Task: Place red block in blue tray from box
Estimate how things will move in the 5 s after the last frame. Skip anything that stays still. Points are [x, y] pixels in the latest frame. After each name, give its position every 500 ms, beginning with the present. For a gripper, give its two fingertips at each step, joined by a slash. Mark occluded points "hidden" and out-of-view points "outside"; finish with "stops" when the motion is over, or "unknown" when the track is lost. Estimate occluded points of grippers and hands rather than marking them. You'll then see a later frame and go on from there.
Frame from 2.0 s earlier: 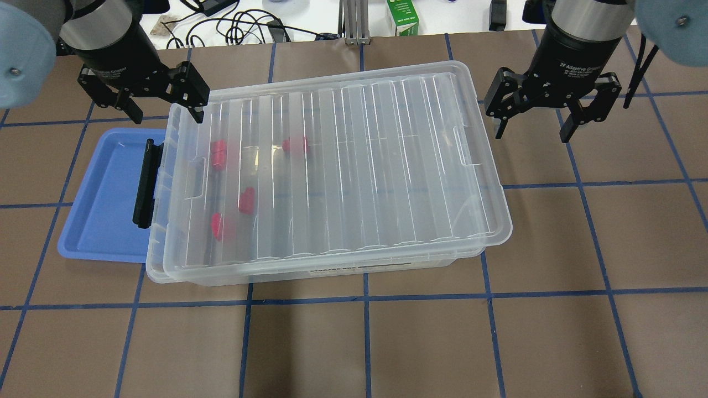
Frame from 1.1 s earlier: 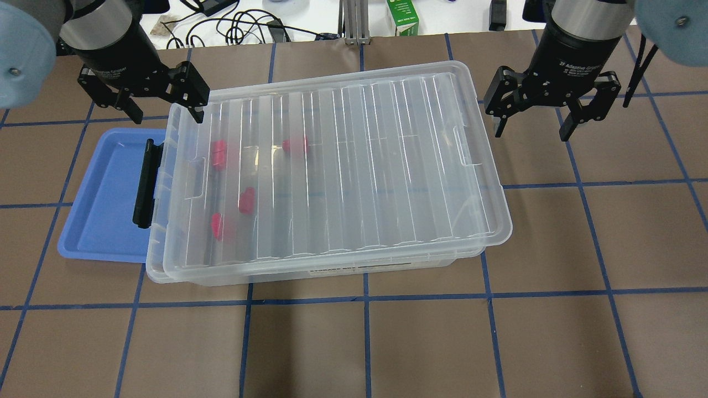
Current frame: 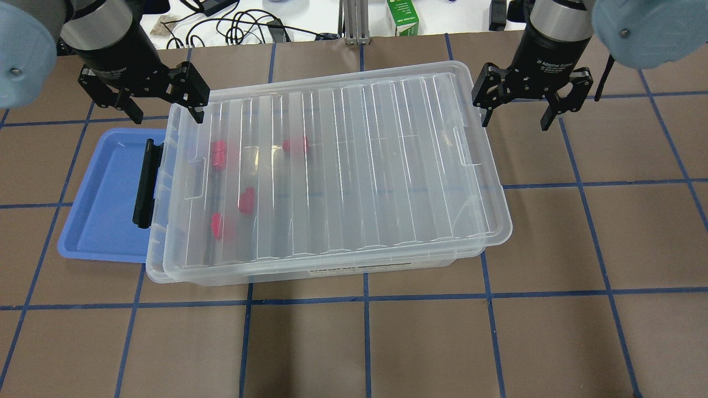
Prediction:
clear plastic lid: [331, 167] [331, 167] [331, 167] [331, 167] [337, 166] [349, 166] [368, 164] [387, 163] [406, 161] [419, 159] [426, 159]
robot's right gripper: [486, 123]/[541, 126] [475, 126]/[525, 129] [474, 131]/[522, 132] [474, 133]/[521, 134] [481, 135]/[527, 133] [490, 132]/[537, 130] [508, 129]/[555, 127] [525, 127]/[572, 125] [545, 126]/[593, 123] [561, 126]/[608, 122] [567, 125]/[615, 120]

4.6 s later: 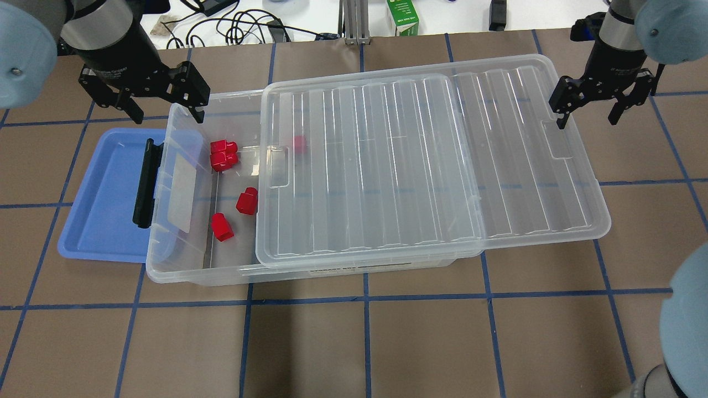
robot's left gripper: [144, 119]/[200, 118] [144, 119]/[200, 118] [147, 127]/[202, 127] [165, 162]/[215, 164] [195, 176]/[239, 178] [212, 197]/[252, 200] [215, 200]/[255, 203] [220, 201]/[258, 203] [224, 201]/[261, 204] [230, 203]/[260, 205] [237, 200]/[251, 201]
robot's right gripper: [562, 125]/[610, 121] [569, 125]/[617, 120] [576, 126]/[624, 120] [578, 118]/[627, 112] [591, 100]/[648, 96] [560, 100]/[620, 101] [528, 109]/[588, 110] [524, 112]/[585, 111] [531, 104]/[593, 104] stops

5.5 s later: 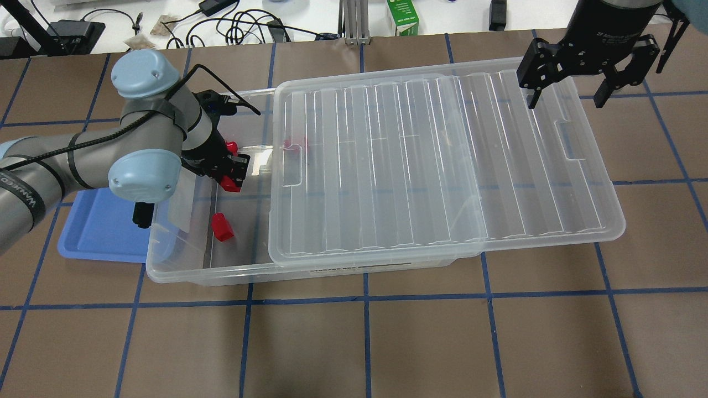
red block: [230, 181] [191, 152] [144, 145] [109, 157] [116, 187] [131, 200] stops
robot's left gripper: [226, 182]/[240, 184] [193, 154]/[209, 154] [115, 139]/[132, 138] [100, 158]/[115, 158] [112, 191]/[125, 191] [117, 197]/[132, 197] [93, 167]/[130, 167] [81, 121]/[127, 121] [153, 111]/[205, 113] [155, 107]/[210, 110] [127, 106]/[185, 105]
robot's right gripper: [532, 104]/[594, 104] [533, 105]/[594, 104] [533, 107]/[595, 106] [533, 106]/[595, 105] [562, 105]/[623, 107] [585, 104]/[646, 109] [598, 102]/[654, 103] [607, 106]/[658, 104] [600, 115]/[648, 114] [596, 126]/[643, 125] [593, 130]/[641, 129]

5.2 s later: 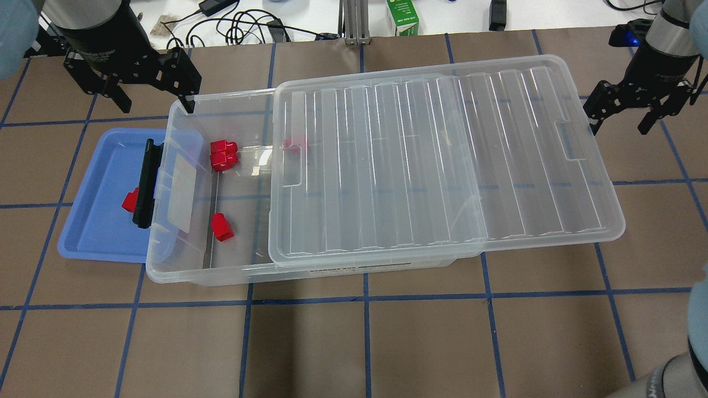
clear plastic lid: [435, 158] [428, 160] [411, 161] [384, 163] [354, 165] [341, 166] [334, 166] stops
robot's right gripper: [592, 131]/[640, 131] [588, 134]/[635, 134] [572, 134]/[620, 135] [544, 133]/[592, 135] [514, 135]/[563, 137] [501, 135]/[549, 139] [495, 136]/[543, 139] [493, 132]/[541, 134] [506, 96]/[559, 99] [503, 101]/[563, 101] [499, 108]/[559, 107]

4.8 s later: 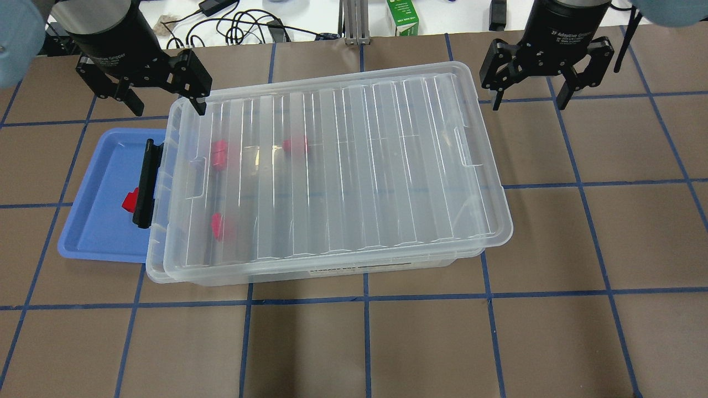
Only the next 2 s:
robot's right gripper: [497, 106]/[557, 106] [499, 116]/[559, 116] [500, 131]/[561, 131] [504, 128]/[566, 128] [506, 128]/[568, 128]

